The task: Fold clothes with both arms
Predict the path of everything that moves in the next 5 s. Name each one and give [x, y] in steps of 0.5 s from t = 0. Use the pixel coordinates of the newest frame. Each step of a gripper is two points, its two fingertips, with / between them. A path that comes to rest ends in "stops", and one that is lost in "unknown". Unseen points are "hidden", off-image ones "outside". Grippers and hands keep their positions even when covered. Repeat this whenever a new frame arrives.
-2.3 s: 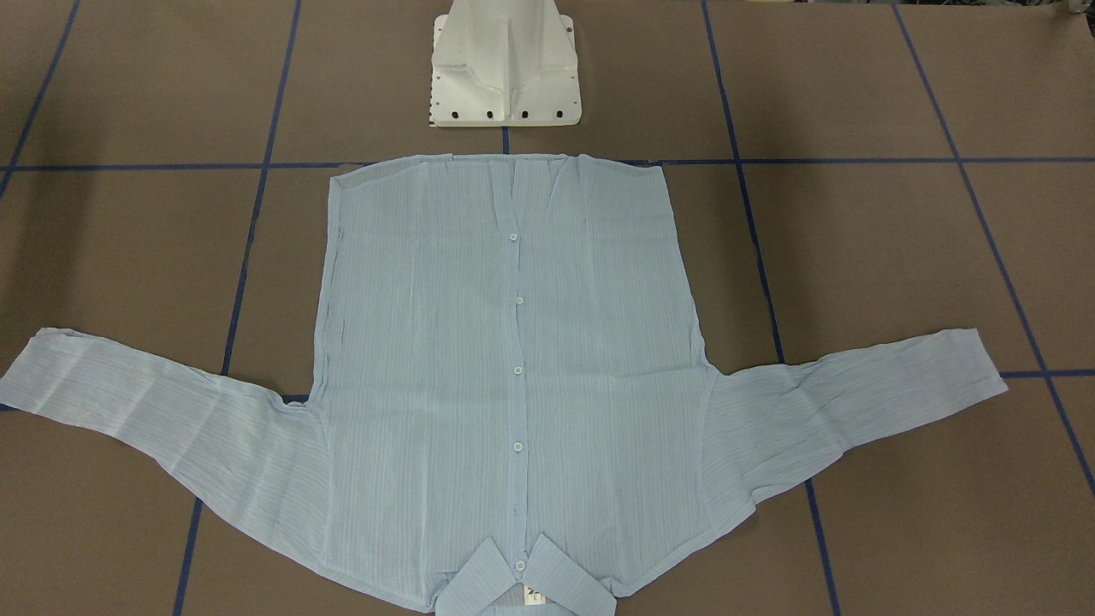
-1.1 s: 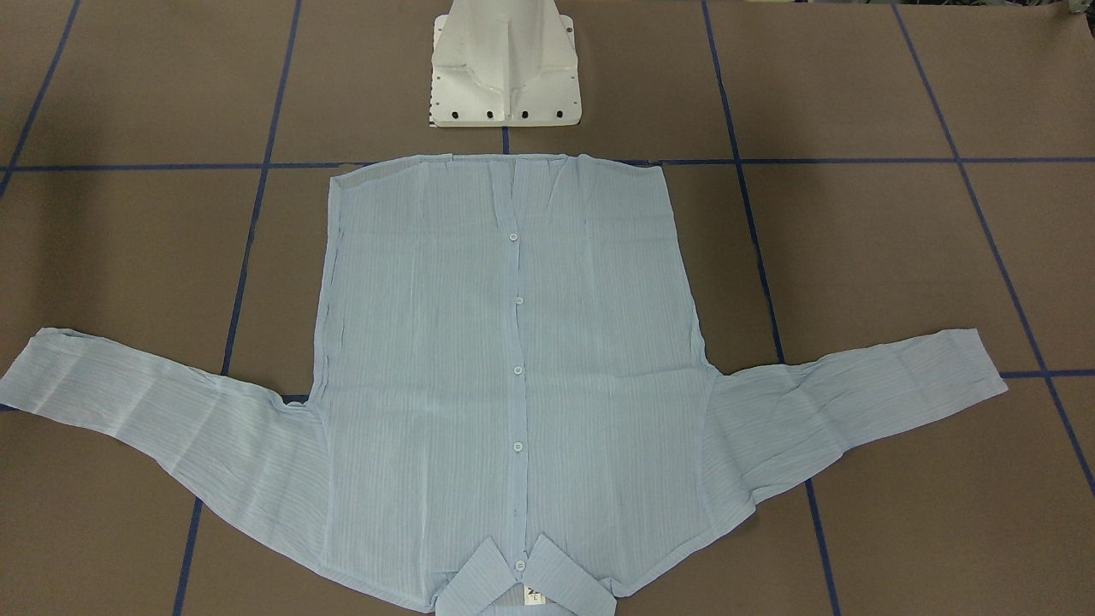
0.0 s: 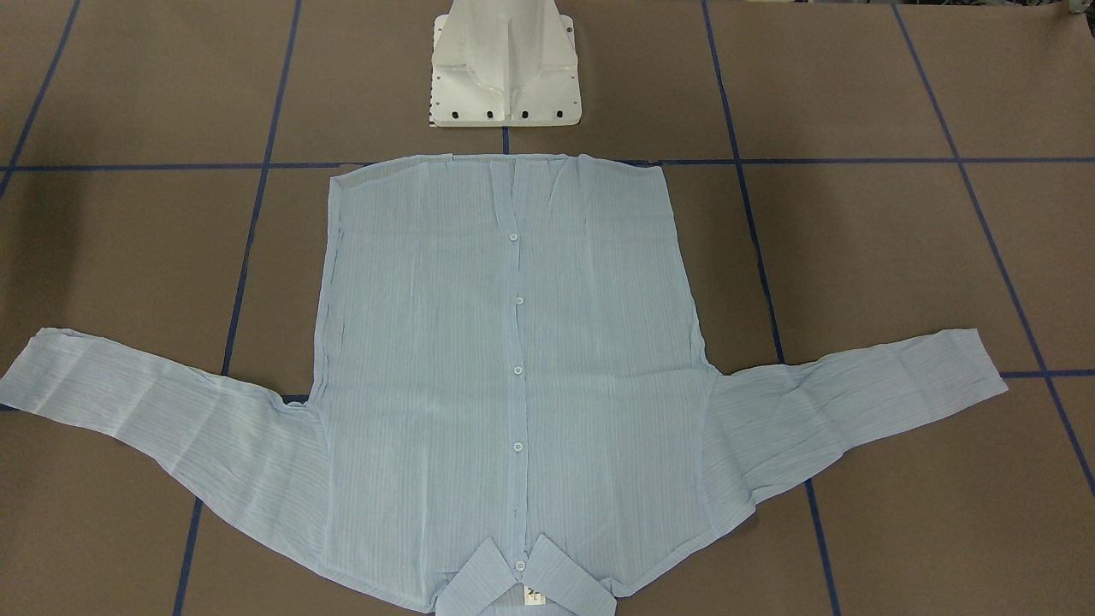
light blue button-up shirt: [503, 394] [503, 394] [503, 394] [503, 394] [503, 394] [503, 394] [503, 394] [513, 393] [527, 392] [540, 390] [547, 389]
robot's right gripper: outside outside [14, 381]/outside [16, 384]/outside [21, 392]/outside [18, 395]/outside [7, 399]/[6, 399] [29, 413]/[29, 413] [141, 432]/[140, 432] [367, 416]/[367, 416] [518, 410]/[518, 410]

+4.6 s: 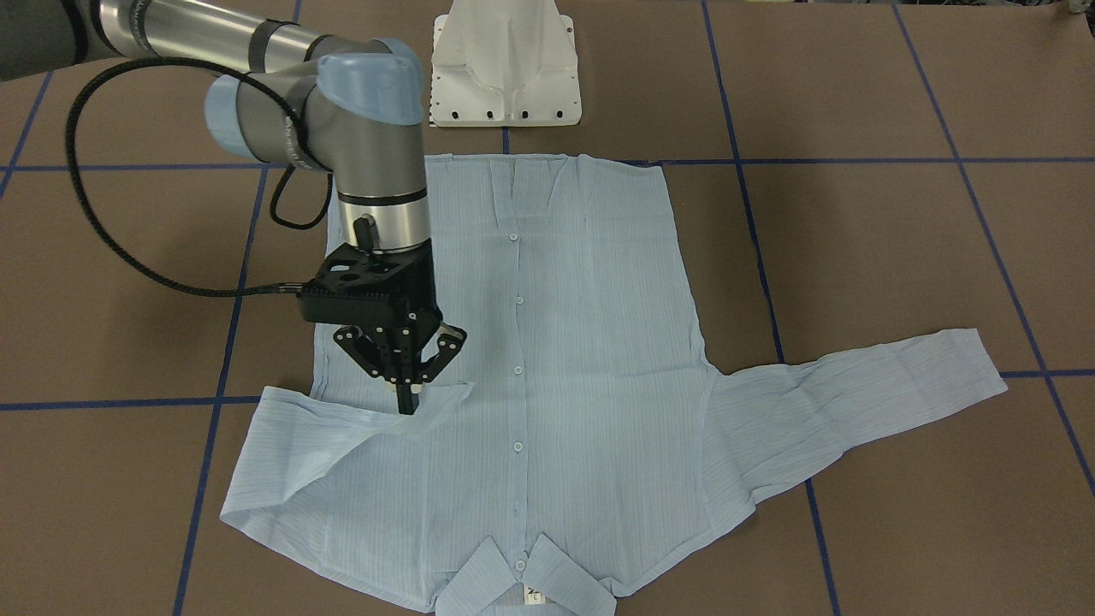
robot's left gripper: outside outside outside outside outside outside outside outside outside/[1056, 293] [1068, 317]/[1005, 302] [1034, 324]/[989, 316]
robot's right gripper: [409, 412]/[409, 412] [544, 405]/[543, 405] [585, 368]/[584, 369] [609, 351]/[609, 351] [644, 374]/[642, 374] [728, 387]/[660, 383] [673, 429]/[588, 420] [466, 444]/[367, 446] [154, 436]/[42, 464] outside outside

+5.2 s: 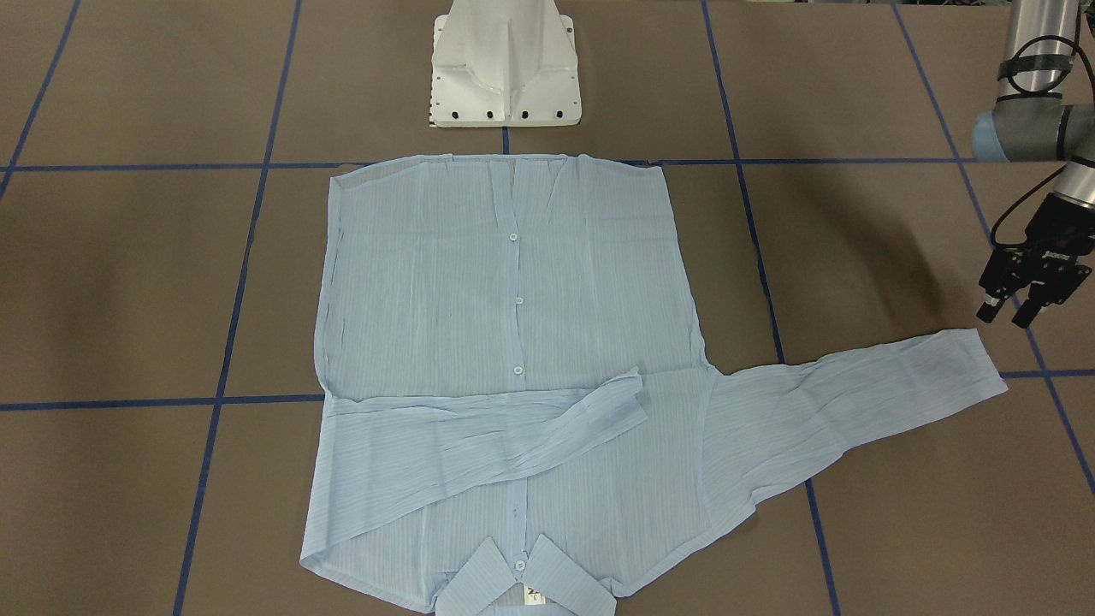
light blue button-up shirt: [556, 387] [556, 387] [556, 387] [556, 387] [556, 387] [556, 387] [550, 387] [545, 387] [539, 387] [522, 387] [514, 385]
robot's left gripper: [1021, 326]/[983, 320] [997, 332]/[968, 329] [989, 337]/[962, 335] [983, 336]/[956, 334] [977, 335]/[950, 332] [962, 333]/[955, 333] [948, 324]/[948, 324] [920, 338]/[920, 338] [852, 387]/[851, 387] [681, 367]/[681, 367] [546, 323]/[546, 323]

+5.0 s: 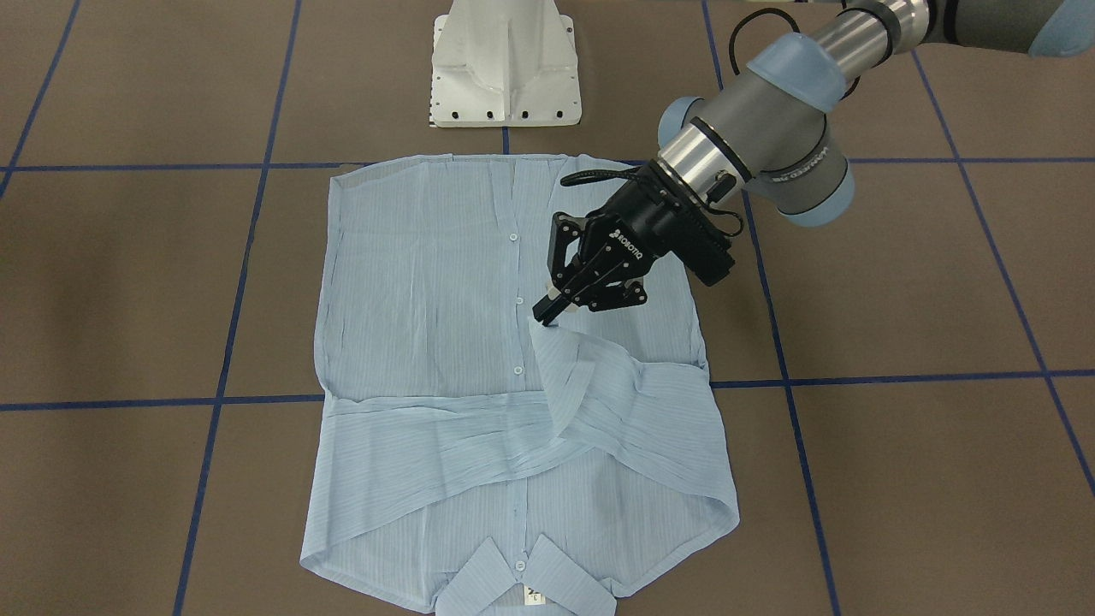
robot's left gripper: [539, 321]/[539, 321] [494, 344]/[494, 344] [461, 347]/[461, 347] [412, 329]/[386, 315] [467, 322]/[407, 292] [576, 274]/[517, 241] [678, 218]/[621, 189] [699, 188]/[646, 173] [684, 173]/[637, 168] [671, 180]/[651, 179] [670, 181]/[651, 180]
robot's right gripper: outside outside outside outside outside [86, 257]/[1, 269] [193, 206]/[128, 215] [263, 191]/[203, 194] [279, 185]/[219, 187] stops

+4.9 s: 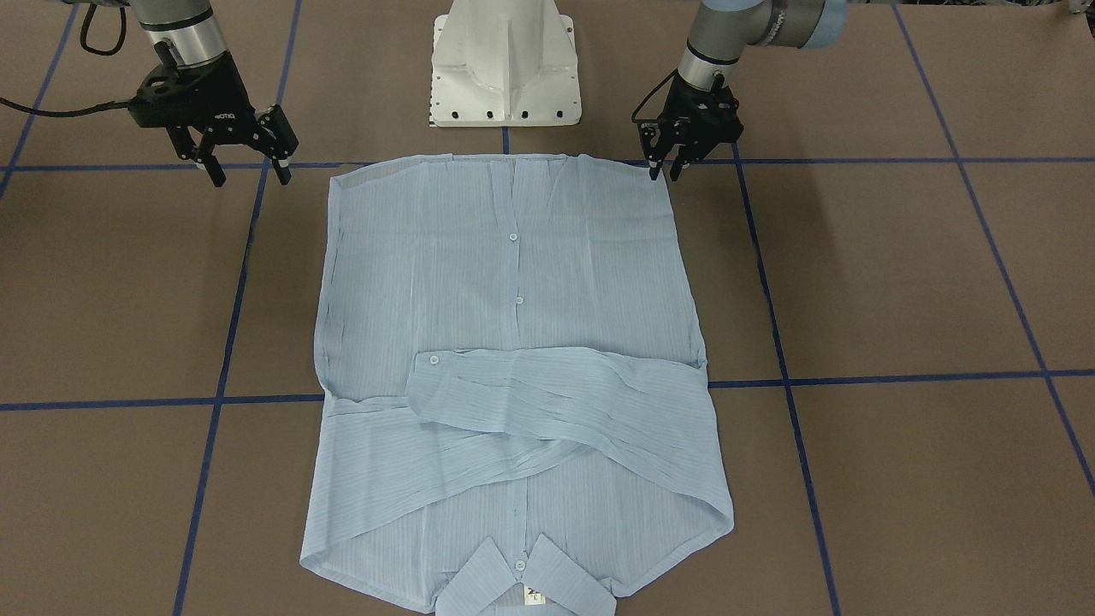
robot's left gripper: [671, 181]/[652, 180] [661, 179]/[643, 178] [656, 178]/[643, 177] [645, 174]/[644, 174] [637, 172]/[637, 172] stops
robot's right gripper: [285, 185]/[225, 187] [286, 185]/[226, 187] [286, 185]/[226, 187] [302, 183]/[243, 185] [317, 184]/[268, 182] [339, 192]/[309, 190] [351, 195]/[323, 193] [348, 196]/[321, 194] [345, 197]/[324, 195] [346, 195]/[326, 194] [342, 193]/[333, 193]

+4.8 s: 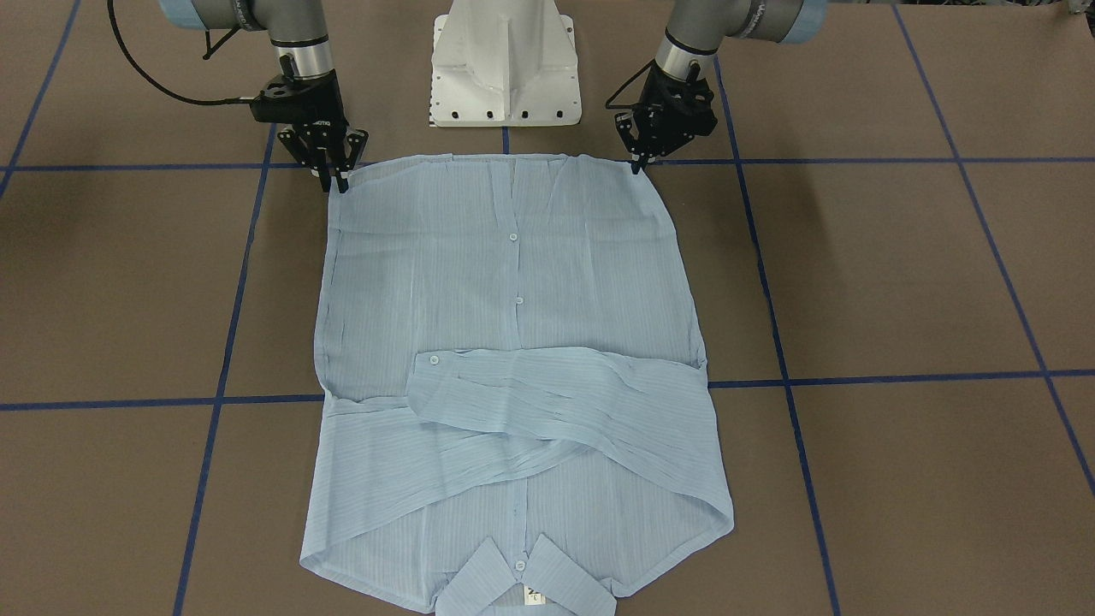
light blue button-up shirt: [513, 385] [506, 359] [498, 333] [495, 302] [495, 265] [500, 319] [503, 354] stops
robot's left gripper: [635, 175]/[635, 175] [634, 175]/[634, 175] [625, 136]/[624, 135] [646, 14]/[646, 13] [638, 86]/[637, 86] [680, 186]/[679, 186] [681, 326]/[680, 326] [684, 404]/[684, 404] [707, 411]/[706, 411] [708, 411]/[705, 411] [729, 394]/[677, 382]
robot's right gripper: [345, 194]/[328, 193] [338, 190]/[338, 190] [320, 130]/[320, 130] [298, 49]/[297, 49] [312, 80]/[312, 80] [322, 160]/[321, 160] [324, 301]/[324, 301] [295, 390]/[295, 390] [283, 418]/[283, 418] [294, 424]/[291, 423] [327, 427]/[270, 419]

